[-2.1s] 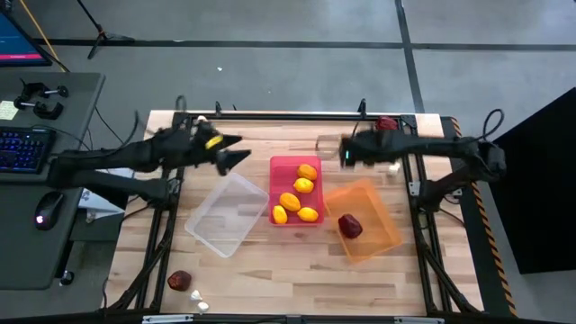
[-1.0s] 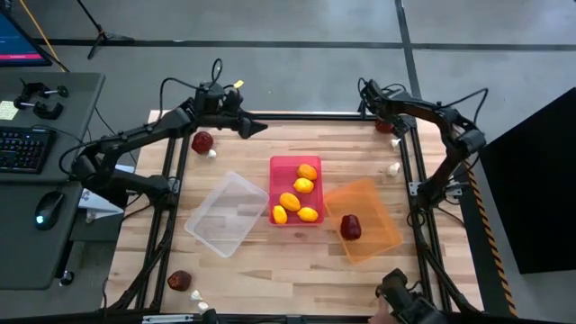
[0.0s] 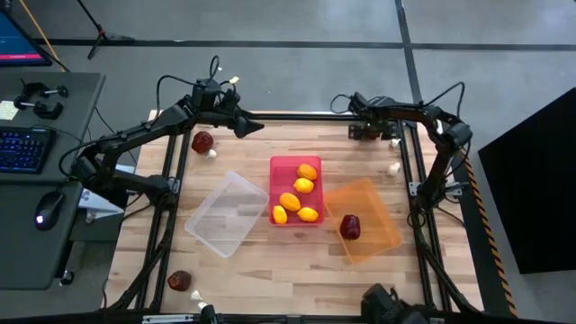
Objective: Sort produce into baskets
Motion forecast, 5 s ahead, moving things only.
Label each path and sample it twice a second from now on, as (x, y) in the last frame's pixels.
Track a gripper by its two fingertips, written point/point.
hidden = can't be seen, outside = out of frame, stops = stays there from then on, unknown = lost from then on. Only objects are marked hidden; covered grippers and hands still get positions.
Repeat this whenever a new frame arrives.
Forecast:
dark red apple: (380, 129) (376, 128) (374, 128) (375, 128) (372, 128) (369, 123) (357, 127) (348, 156) (357, 197) (366, 218) (369, 223)
robot's left gripper: (256, 117)/(264, 126) (257, 115)/(265, 122) (257, 114)/(265, 121) (258, 112)/(266, 119) (258, 112)/(266, 119) (258, 111)/(266, 118) (262, 96)/(267, 103) (272, 107)/(274, 112) (279, 147)/(269, 158) (280, 170)/(271, 185) (283, 158)/(276, 171)
robot's right gripper: (363, 139)/(380, 139) (356, 141)/(374, 140) (369, 124)/(387, 125) (367, 124)/(385, 124) (362, 128)/(379, 126) (363, 129)/(376, 128) (350, 123)/(362, 119) (337, 161)/(347, 152) (351, 203)/(364, 195) (367, 222)/(382, 216) (365, 232)/(379, 224)

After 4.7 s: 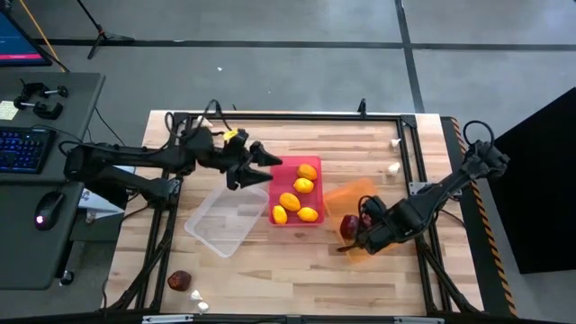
dark red apple: hidden hidden hidden hidden (203, 142) (202, 143) (202, 146) (204, 145) (228, 152) (283, 180) (337, 202)
robot's left gripper: (283, 163)/(274, 177) (283, 156)/(277, 168) (283, 155)/(277, 167) (283, 155)/(277, 168) (261, 126)/(272, 136) (199, 134)/(218, 142) (195, 136)/(214, 144) (197, 141)/(214, 150) (221, 129)/(236, 134) (283, 173)/(292, 182) (341, 193)/(346, 211)
robot's right gripper: (363, 232)/(377, 224) (368, 230)/(382, 222) (368, 232)/(381, 222) (367, 234)/(387, 221) (366, 233)/(388, 224) (355, 227)/(376, 218) (348, 223)/(369, 216) (345, 225)/(365, 218) (344, 216)/(365, 212) (344, 159)/(361, 155) (346, 153)/(364, 148)

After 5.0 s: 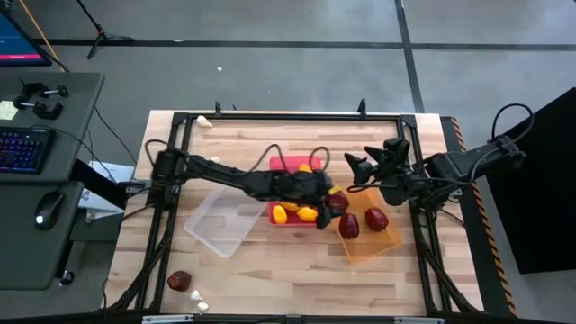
dark red apple: (348, 226) (348, 226) (350, 229) (356, 240) stops
dark red apple: (337, 202) (342, 196) (350, 206) (362, 211) stops
brownish red apple: (179, 281) (179, 281) (179, 281) (179, 281) (179, 281) (179, 281) hidden hidden (261, 187) (325, 197) (345, 196)
robot's left gripper: (341, 193)/(346, 211) (346, 186)/(350, 205) (344, 180)/(350, 201) (281, 204)/(281, 229) (193, 245)/(197, 270) (174, 261)/(172, 288) (182, 266)/(180, 293) (184, 268)/(183, 281) (240, 187)/(246, 202) (336, 192)/(339, 207) (347, 189)/(351, 204)

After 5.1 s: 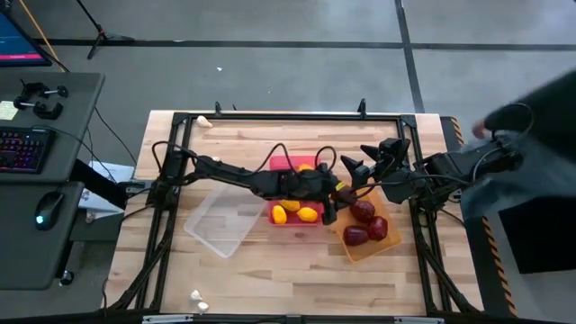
white garlic: (195, 295) (195, 295) (195, 295) (195, 295) hidden hidden hidden (237, 218) (242, 222) stops
robot's left gripper: (348, 188)/(351, 204) (326, 178)/(331, 200) (237, 223)/(234, 247) (204, 275)/(194, 299) (201, 281)/(193, 302) (201, 284)/(199, 290) (202, 254)/(201, 260) (225, 199)/(228, 209) (215, 234)/(215, 251) (211, 299)/(204, 318) (205, 299)/(200, 318)
robot's right gripper: (342, 156)/(360, 147) (344, 153)/(362, 144) (345, 154)/(364, 144) (348, 154)/(367, 144) (348, 154)/(368, 144) (348, 154)/(368, 144) (348, 154)/(368, 143) (348, 154)/(368, 144) (349, 155)/(369, 144) (353, 158)/(374, 146) (354, 158)/(374, 146)

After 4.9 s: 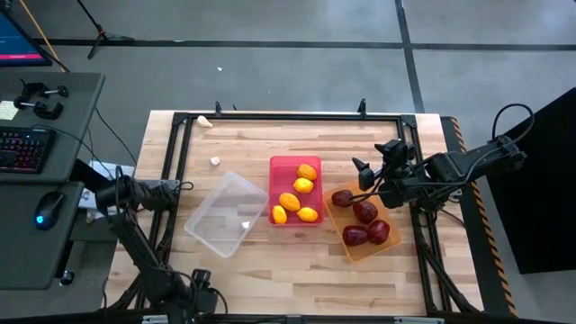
white garlic: (215, 161) (215, 161) (215, 161) (215, 161) (215, 161) (215, 161) (215, 161) (215, 161) hidden (229, 201) (241, 214)
robot's left gripper: (207, 299)/(201, 318) (206, 299)/(203, 310) (215, 267)/(213, 273) (227, 195)/(233, 207) (215, 150)/(228, 156) (213, 158)/(226, 156) (203, 162)/(216, 160) (206, 162)/(219, 160) (225, 153)/(226, 153) (228, 196)/(230, 198) (228, 199)/(234, 207)
robot's right gripper: (354, 158)/(374, 146) (354, 158)/(374, 146) (354, 158)/(374, 146) (353, 160)/(373, 149) (356, 160)/(376, 148) (351, 164)/(372, 152) (345, 170)/(366, 159) (342, 171)/(363, 161) (341, 171)/(361, 161) (340, 171)/(361, 161) (336, 163)/(355, 158)

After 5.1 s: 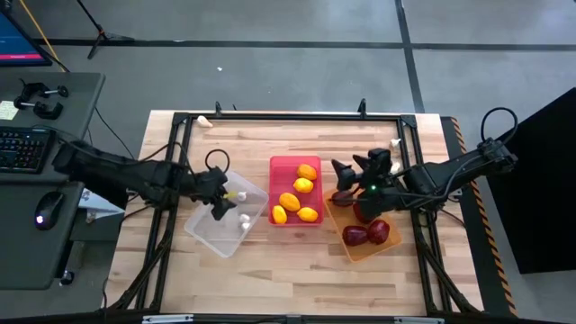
large white garlic: (393, 168) (393, 168) (393, 168) (393, 168) hidden hidden hidden (284, 157) (251, 181) (238, 209) (226, 237)
robot's left gripper: (229, 196)/(235, 205) (244, 175)/(250, 183) (247, 134)/(254, 136) (263, 123)/(270, 128) (264, 113)/(270, 118) (263, 110)/(270, 114) (260, 73)/(261, 79) (255, 74)/(257, 79) (249, 62)/(250, 66) (249, 63)/(250, 66) (233, 86)/(243, 90)
robot's right gripper: (334, 160)/(353, 157) (360, 123)/(382, 131) (363, 144)/(382, 153) (384, 158)/(402, 169) (384, 165)/(401, 173) (385, 168)/(396, 172) (362, 142)/(366, 143) (286, 161)/(288, 158) (252, 187)/(251, 180) (250, 190)/(249, 178) (284, 143)/(287, 131)

